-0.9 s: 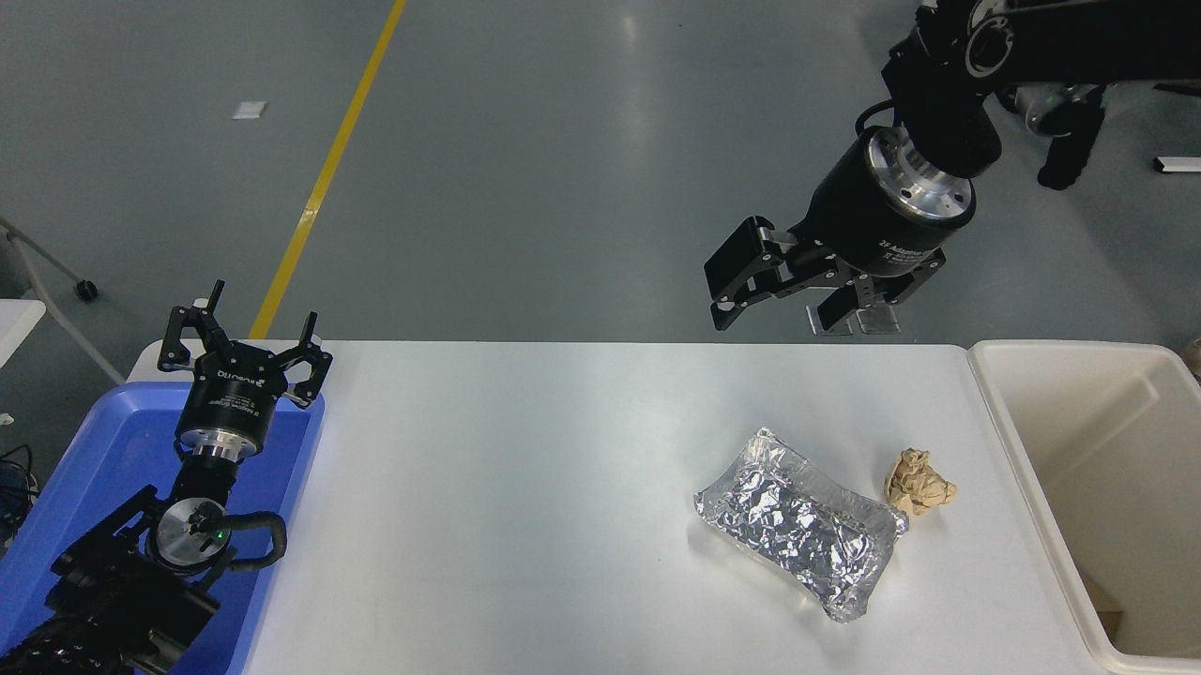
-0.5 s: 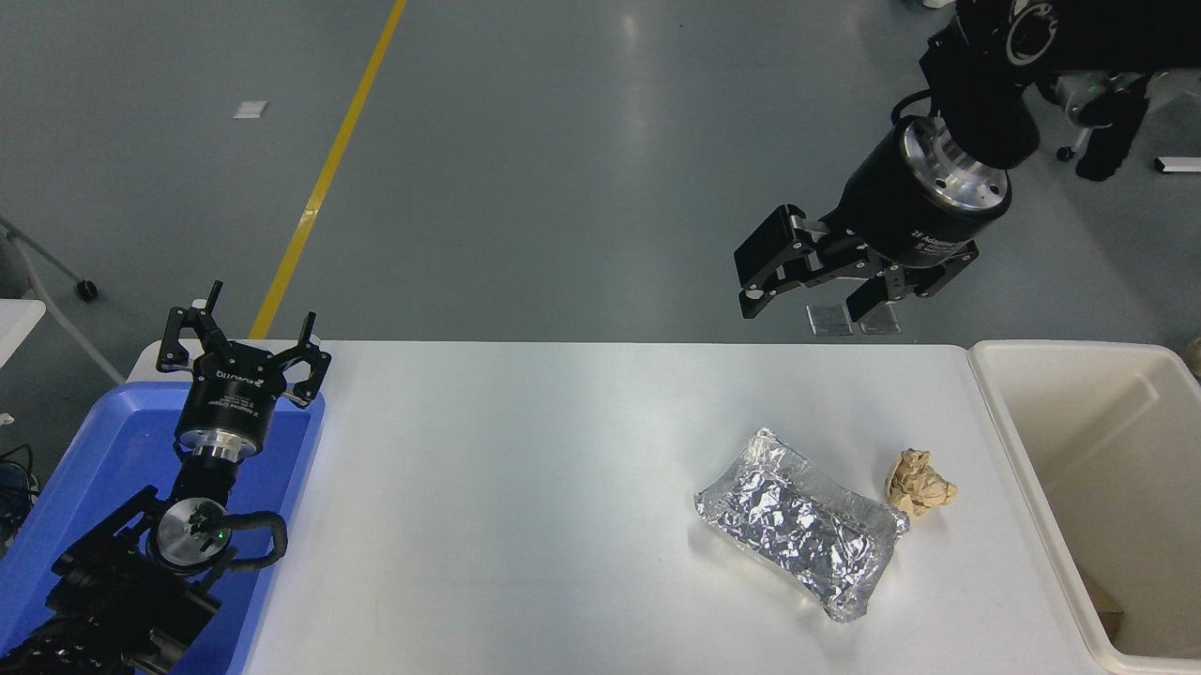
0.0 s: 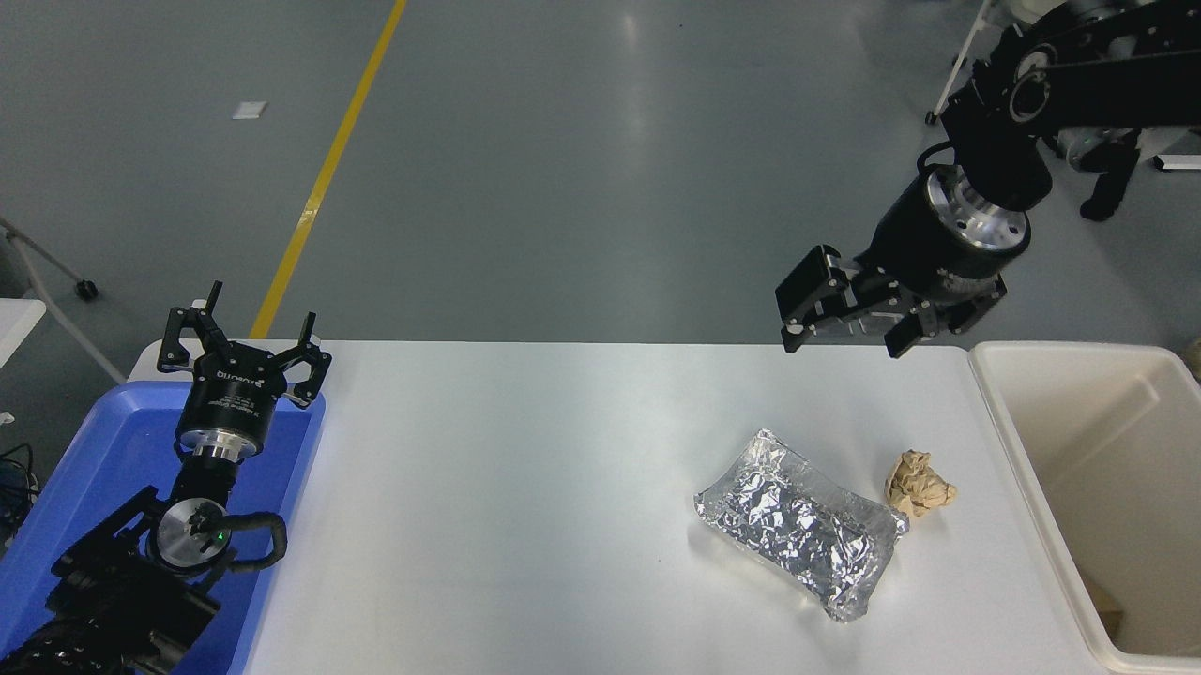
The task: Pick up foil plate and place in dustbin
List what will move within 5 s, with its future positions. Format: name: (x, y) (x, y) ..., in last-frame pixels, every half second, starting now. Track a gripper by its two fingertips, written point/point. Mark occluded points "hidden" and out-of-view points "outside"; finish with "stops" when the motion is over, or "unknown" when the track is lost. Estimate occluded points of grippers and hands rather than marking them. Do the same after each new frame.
crinkled silver foil plate: (801, 523) (801, 523) (801, 523) (800, 524) (802, 523) (837, 476) (919, 356) (1018, 301) (1121, 303) (1170, 384) (1142, 461)
robot's right gripper: (800, 345)/(895, 351) (863, 426)/(948, 444) (860, 501)/(934, 525) (879, 560)/(911, 570) (888, 564)/(888, 564) (943, 469)/(943, 469) (1020, 321)/(1020, 321) (1097, 261)/(1097, 261) outside outside outside

